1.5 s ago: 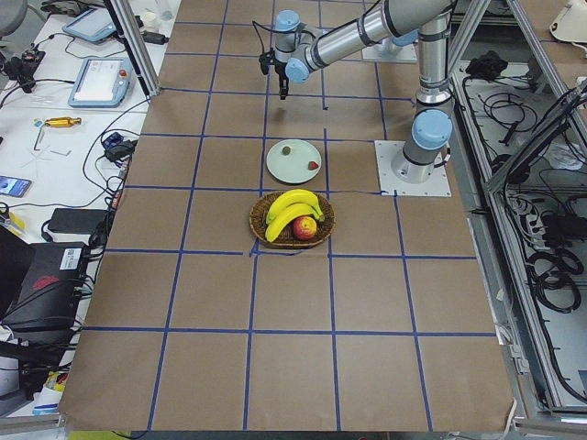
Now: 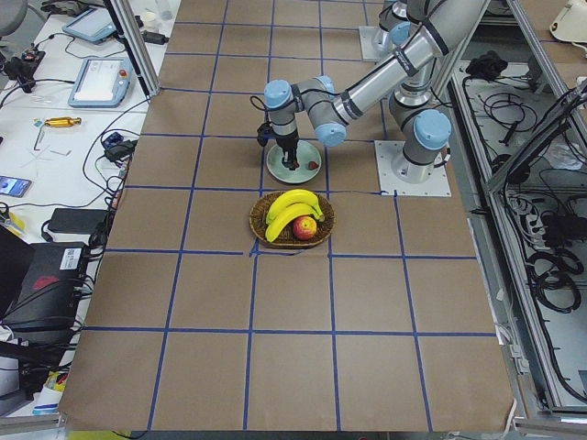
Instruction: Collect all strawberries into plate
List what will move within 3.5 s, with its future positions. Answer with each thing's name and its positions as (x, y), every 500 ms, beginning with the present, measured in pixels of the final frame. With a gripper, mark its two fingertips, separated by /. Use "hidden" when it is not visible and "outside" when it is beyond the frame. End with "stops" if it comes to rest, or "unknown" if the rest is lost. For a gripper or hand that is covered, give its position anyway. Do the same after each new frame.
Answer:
small red strawberry: (293, 166) (283, 170) stops
robot's left gripper: (293, 170)/(295, 163) (286, 168)/(289, 151) (264, 125)/(266, 108) (264, 77)/(265, 60) (268, 69)/(268, 52) stops

